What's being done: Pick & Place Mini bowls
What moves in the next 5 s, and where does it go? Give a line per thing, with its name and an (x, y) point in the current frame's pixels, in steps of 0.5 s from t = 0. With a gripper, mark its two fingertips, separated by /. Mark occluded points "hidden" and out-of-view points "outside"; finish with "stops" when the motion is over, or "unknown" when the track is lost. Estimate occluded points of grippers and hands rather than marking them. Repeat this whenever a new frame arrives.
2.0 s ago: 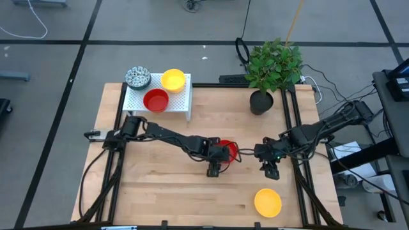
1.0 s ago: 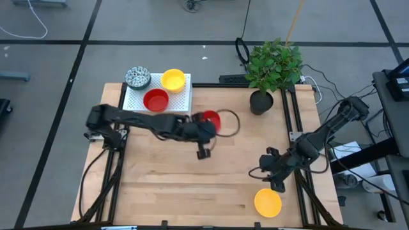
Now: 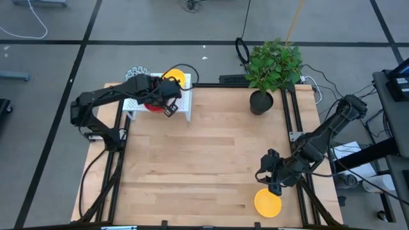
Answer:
yellow mini bowl: (268, 203) (268, 203) (268, 203) (268, 203) (268, 203) (268, 203) (268, 203) (267, 201) (265, 198) (263, 197) (233, 169)
robot's left gripper: (161, 99)/(161, 99) (159, 96)/(160, 96) (163, 99)/(163, 99) (163, 102)/(164, 103) (163, 102)/(165, 103) (162, 98)/(167, 102) (172, 100)/(176, 103) (181, 108)/(184, 112) (182, 113)/(185, 117) (182, 116)/(185, 120) (189, 118)/(192, 122)
robot's right gripper: (258, 181)/(258, 174) (257, 180)/(258, 172) (255, 176)/(256, 169) (254, 174)/(255, 167) (254, 175)/(255, 167) (254, 175)/(255, 168) (269, 198)/(268, 191) (269, 192)/(267, 183) (262, 190)/(260, 182) (259, 187)/(259, 187) (232, 159)/(232, 159)

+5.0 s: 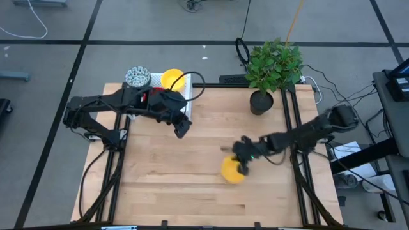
yellow mini bowl: (233, 169) (213, 143) (210, 138) (209, 139) (209, 139) (209, 139) (209, 139) (209, 138) (208, 136) (207, 127) (208, 114)
robot's left gripper: (189, 118)/(192, 122) (193, 125)/(196, 129) (193, 129)/(196, 133) (193, 128)/(195, 134) (202, 132)/(204, 138) (208, 140)/(209, 150) (209, 146)/(208, 154) (209, 146)/(209, 152) (206, 146)/(206, 147) (206, 146)/(206, 146) (213, 127)/(213, 127)
robot's right gripper: (232, 159)/(232, 159) (215, 134)/(215, 134) (212, 128)/(213, 127) (218, 133)/(220, 127) (240, 137)/(242, 131) (252, 141)/(255, 134) (254, 151)/(255, 145) (255, 153)/(255, 147) stops

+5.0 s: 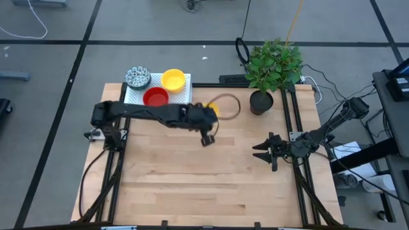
yellow mini bowl: (208, 114) (199, 75) (183, 66) (180, 72) (176, 77) (174, 82) stops
robot's left gripper: (213, 127)/(213, 127) (207, 87)/(207, 87) (192, 74)/(192, 75) (177, 81)/(177, 82) (180, 86)/(180, 86) (178, 82)/(181, 87) (169, 73)/(175, 79) (146, 68)/(152, 74) (134, 77)/(139, 83) (131, 82)/(136, 88) (149, 92)/(153, 98)
robot's right gripper: (254, 154)/(254, 148) (254, 154)/(254, 148) (254, 154)/(254, 148) (254, 154)/(254, 148) (254, 154)/(254, 148) (254, 154)/(254, 148) (254, 154)/(254, 148) (255, 152)/(255, 147) (259, 148)/(258, 143) (262, 134)/(261, 130) (262, 122)/(262, 119)

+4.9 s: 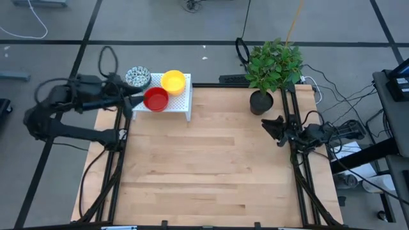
robot's left gripper: (144, 89)/(148, 95) (165, 103)/(167, 110) (157, 106)/(160, 111) (141, 103)/(143, 109) (155, 116)/(156, 121) (160, 124)/(161, 129) stops
robot's right gripper: (262, 125)/(262, 121) (265, 112)/(266, 109) (267, 106)/(269, 104) stops

